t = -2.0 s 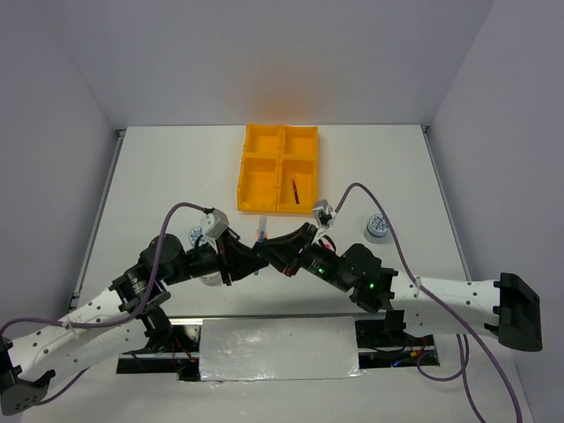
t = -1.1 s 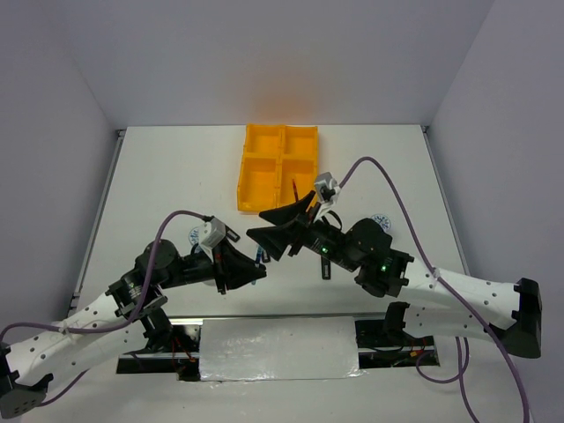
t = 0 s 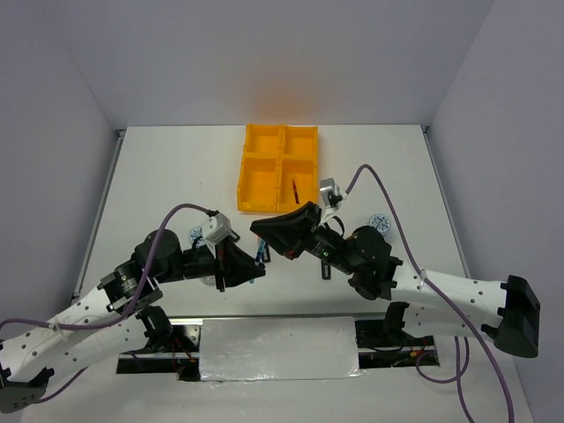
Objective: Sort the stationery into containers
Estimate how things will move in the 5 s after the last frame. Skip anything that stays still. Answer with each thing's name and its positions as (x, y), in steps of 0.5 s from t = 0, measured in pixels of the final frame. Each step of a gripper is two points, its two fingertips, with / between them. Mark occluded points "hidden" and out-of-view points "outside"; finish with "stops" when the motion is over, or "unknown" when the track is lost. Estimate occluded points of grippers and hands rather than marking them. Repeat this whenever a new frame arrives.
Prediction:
blue pen: (259, 256) (256, 256) (248, 259) (246, 258) (254, 260) (261, 250) (262, 249) (262, 252) stops
robot's left gripper: (264, 266)/(265, 269) (260, 267)/(261, 270) (250, 271)/(251, 274) (246, 269)/(247, 271) (258, 269)/(258, 272) (267, 260)/(268, 263) (268, 257)/(269, 260) (270, 262)/(270, 266) (268, 261)/(268, 265) (270, 262)/(270, 266) (271, 265)/(271, 268)
robot's right gripper: (249, 226)/(250, 224) (247, 226)/(248, 224) (243, 230)/(244, 229) (246, 229)/(247, 228) (249, 238)/(251, 236) (248, 259)/(258, 246) (266, 243)/(277, 229) (262, 241)/(271, 226) (285, 238)/(292, 222) (260, 241)/(266, 229) (262, 235)/(263, 233)

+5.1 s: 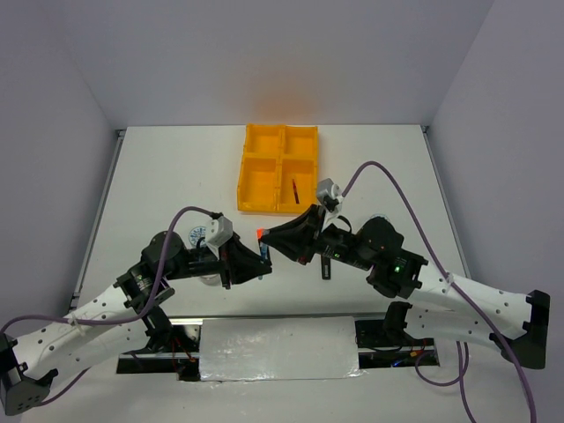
blue pen: (263, 254) (263, 257) (264, 254) (266, 250) (266, 251) (270, 233) (287, 182) (292, 183) (292, 188) stops
robot's left gripper: (271, 265)/(271, 268) (265, 268)/(266, 271) (266, 266)/(266, 270) (270, 259)/(270, 262) (271, 263)/(271, 266) (264, 241)/(273, 266) (210, 233)/(237, 241) (195, 241)/(219, 254) (206, 246)/(228, 261) (206, 247)/(227, 263) (198, 242)/(222, 256)
robot's right gripper: (261, 235)/(262, 232) (264, 243)/(265, 241) (272, 241)/(273, 239) (265, 260)/(270, 249) (259, 247)/(262, 242) (258, 240)/(260, 238) (287, 170)/(289, 169) (289, 167)/(291, 166) (290, 178)/(292, 177) (287, 180)/(295, 179) (300, 152)/(322, 149)

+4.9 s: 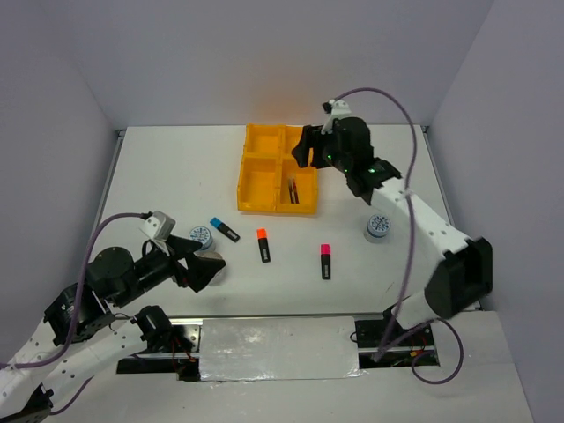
pink-capped highlighter: (325, 262) (325, 262) (325, 262) (324, 260) (308, 253) (261, 196) (266, 189) (249, 189) stops
robot's left gripper: (202, 244)/(224, 260) (169, 240)/(199, 239) (170, 240)/(200, 239) (174, 240)/(203, 239) stops
robot's right gripper: (293, 152)/(313, 149) (319, 248)/(342, 246) (318, 263)/(338, 260) (321, 264)/(329, 263) (307, 261)/(315, 259) (256, 196)/(264, 194) (260, 184)/(278, 179) (254, 215)/(274, 207) (257, 251)/(272, 244) (258, 244)/(266, 241) (255, 177)/(263, 176)

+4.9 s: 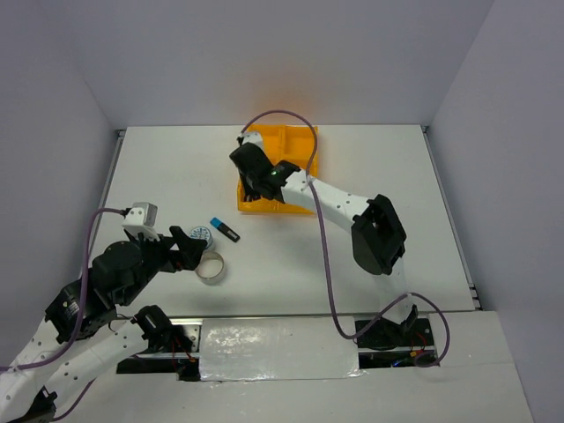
blue-capped highlighter: (225, 229) (225, 229) (225, 229) (225, 229) (226, 229) (225, 220) (236, 192) (252, 181) (262, 187) stops
robot's left gripper: (176, 238)/(205, 240) (177, 236)/(208, 233) (199, 213)/(227, 201) (211, 214)/(232, 201) (210, 234)/(226, 224) (218, 228)/(225, 223) (232, 184)/(242, 181) (250, 161)/(259, 162) (242, 162)/(268, 163) (157, 173)/(190, 160) (135, 229)/(169, 219)
robot's right gripper: (250, 186)/(258, 184) (253, 176)/(272, 171) (302, 186)/(327, 183) (319, 243)/(341, 240) (311, 252)/(333, 247) (307, 255)/(329, 248) (306, 254)/(328, 248) (305, 255)/(327, 248) (303, 255)/(327, 247) (257, 268)/(280, 256) (213, 256)/(233, 248)

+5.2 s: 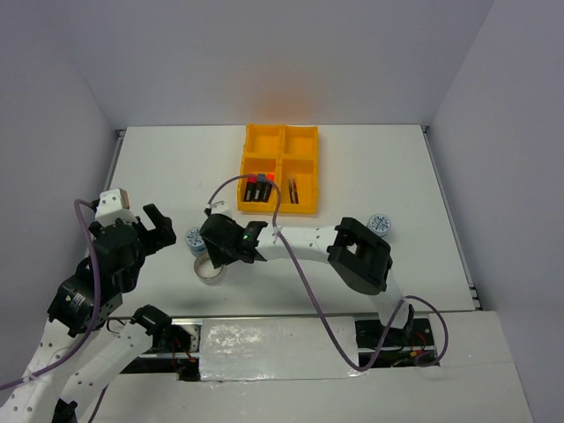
silver tape roll: (210, 268) (218, 254) (242, 209) (264, 148) (262, 138) (264, 139) stops
round tub with blue-patterned lid: (198, 241) (198, 241) (198, 241) (198, 241) (198, 241) (198, 241) (198, 241) (199, 242) (201, 242) (217, 219) (251, 169)
robot's left gripper: (135, 228)/(168, 218) (136, 227)/(169, 217) (135, 227)/(168, 217) (141, 226)/(174, 218) (147, 226)/(181, 220) (153, 224)/(186, 219) (155, 227)/(187, 219) (179, 233)/(206, 223) (187, 242)/(212, 232) (192, 243)/(213, 236) (217, 194)/(238, 189)
robot's right gripper: (215, 260)/(230, 253) (227, 263)/(227, 263) (252, 212)/(253, 212) (276, 137)/(277, 137) (275, 136)/(276, 136) (265, 136)/(281, 135) (267, 123)/(292, 121) (272, 223)/(298, 213) (274, 247)/(299, 235) (268, 251)/(292, 239) (306, 224)/(334, 222)

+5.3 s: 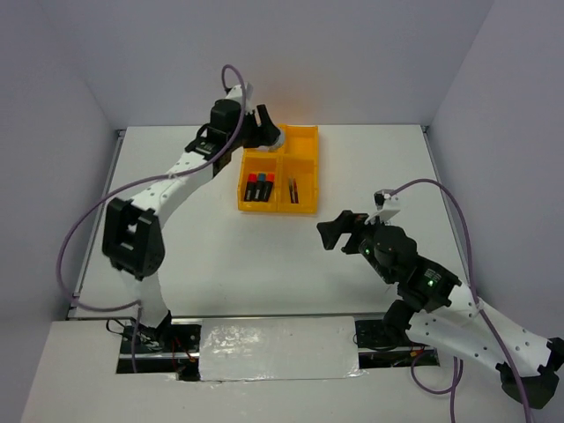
silver tape roll: (263, 143) hidden hidden hidden (251, 146) hidden (250, 150) stops
round tub with blue-patterned lid: (272, 137) hidden hidden hidden hidden (288, 146) stops
round tub with blue-patterned lid: hidden hidden hidden hidden hidden hidden (377, 228) (377, 228) (376, 228) (361, 210) (351, 197)
robot's left gripper: (258, 133)/(278, 131) (291, 136)/(309, 140) (292, 132)/(311, 138) (285, 132)/(304, 137) (277, 142)/(298, 147) (275, 123)/(301, 127) (213, 163)/(246, 160) (194, 222)/(226, 221) (186, 234)/(218, 236) (188, 233)/(219, 235) (179, 230)/(211, 231)
robot's right gripper: (319, 223)/(346, 223) (319, 231)/(346, 229) (320, 236)/(347, 234) (320, 236)/(346, 234) (319, 237)/(346, 235) (326, 229)/(354, 231) (355, 219)/(384, 227) (366, 217)/(393, 227) (369, 219)/(389, 226) (364, 216)/(384, 223) (309, 146)/(327, 150)

